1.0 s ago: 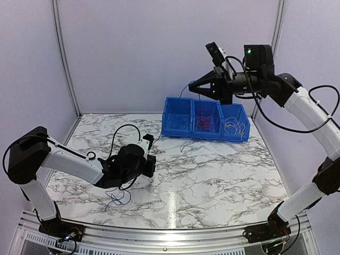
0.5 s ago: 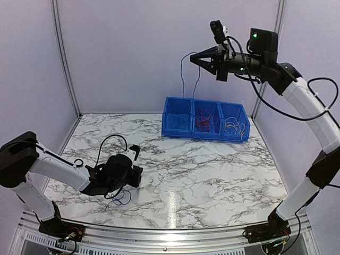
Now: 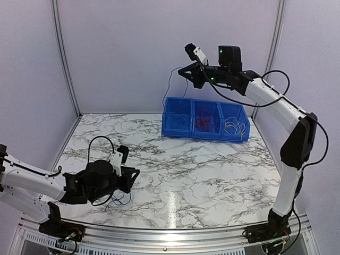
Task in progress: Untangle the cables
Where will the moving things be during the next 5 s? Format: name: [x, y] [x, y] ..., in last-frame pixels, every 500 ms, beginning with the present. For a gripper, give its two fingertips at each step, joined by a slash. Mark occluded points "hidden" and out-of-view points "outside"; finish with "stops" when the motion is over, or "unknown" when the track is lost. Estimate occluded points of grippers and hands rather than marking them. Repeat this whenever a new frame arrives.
thin blue cable: [175, 97] [177, 109] [179, 121] stops
thin blue cable: [118, 198] [118, 198] [118, 198] [118, 198] [118, 198] [120, 194] [138, 171] [151, 161] [160, 161] [164, 153] [170, 141]
robot's left gripper: [135, 170]/[139, 172] [122, 167]/[126, 168] [117, 170]/[122, 170] [105, 181]/[111, 179] [111, 190]/[117, 191] [119, 186]/[119, 186] [130, 157]/[130, 157] [149, 150]/[149, 150] [152, 152]/[152, 152] [158, 158]/[162, 160] [149, 165]/[152, 166]
robot's right gripper: [180, 73]/[180, 73] [183, 90]/[183, 90] [181, 100]/[187, 95] [195, 110]/[200, 103] [194, 127]/[198, 120] [194, 128]/[197, 121] [181, 140]/[181, 130] [160, 163]/[159, 152] [160, 153]/[160, 153] [164, 140]/[164, 140] [175, 124]/[175, 124]

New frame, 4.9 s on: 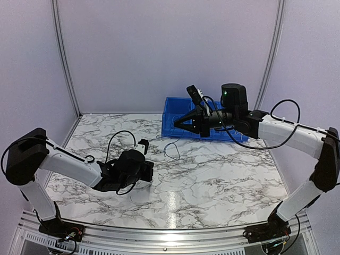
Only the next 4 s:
thin blue cable: [170, 141] [170, 139] [170, 138] [165, 139] [174, 133] [174, 111] [177, 112] [180, 121] [180, 121]
robot's left gripper: [150, 164]/[153, 165] [147, 158]/[155, 159] [157, 146]/[166, 145] [155, 153]/[158, 151] [146, 164]/[148, 163] [156, 170]/[161, 169] [157, 174]/[162, 175] [157, 171]/[163, 172] [138, 141]/[153, 141]
robot's right gripper: [175, 124]/[175, 124] [175, 122]/[175, 122] [175, 123]/[175, 123] [175, 125]/[175, 125] [177, 109]/[177, 109] [178, 92]/[178, 92] [181, 93]/[183, 92] [188, 102]/[196, 97] [215, 123]/[230, 113]

